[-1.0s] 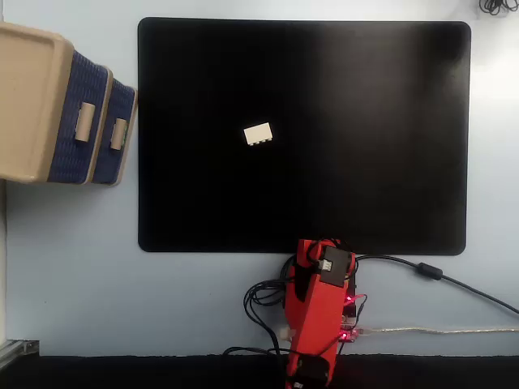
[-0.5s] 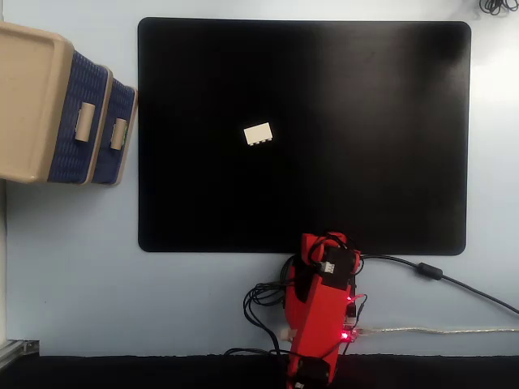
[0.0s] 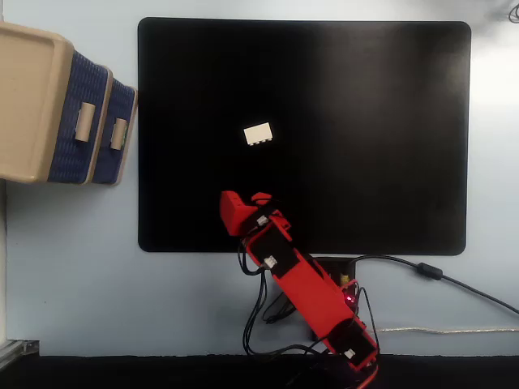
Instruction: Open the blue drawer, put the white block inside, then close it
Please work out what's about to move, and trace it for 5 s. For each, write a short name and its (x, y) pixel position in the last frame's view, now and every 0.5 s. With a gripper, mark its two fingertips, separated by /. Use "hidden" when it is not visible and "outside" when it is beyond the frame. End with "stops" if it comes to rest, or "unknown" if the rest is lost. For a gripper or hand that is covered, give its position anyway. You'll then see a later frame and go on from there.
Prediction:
blue drawer with beige handle: (114, 132) (114, 132) (114, 132) (116, 133) (127, 135) (139, 137) stops
gripper: (250, 196)/(230, 195) (179, 155)/(167, 153) (142, 141)/(131, 137) (121, 135)/(113, 132) (136, 142)/(133, 141) (178, 151)/(174, 149) (222, 169)/(210, 157) (263, 141)/(256, 121) (262, 142)/(256, 124) (265, 147)/(260, 138) (139, 136)/(127, 129)

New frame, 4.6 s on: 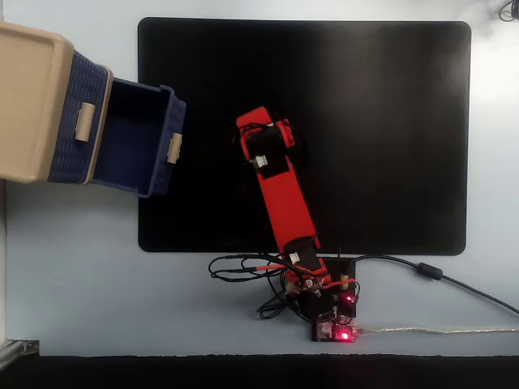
blue drawer with beige handle: (139, 137) (139, 137) (139, 137) (138, 137) (134, 136) (123, 134) (114, 132) stops
gripper: (261, 139)/(256, 129) (132, 138)/(120, 131) (167, 131)/(148, 116) (227, 144)/(204, 138) (193, 152)/(170, 150) (135, 128)/(111, 129) (234, 144)/(209, 136) (325, 202)/(302, 202) (322, 261)/(301, 259) (321, 258)/(300, 256) unknown

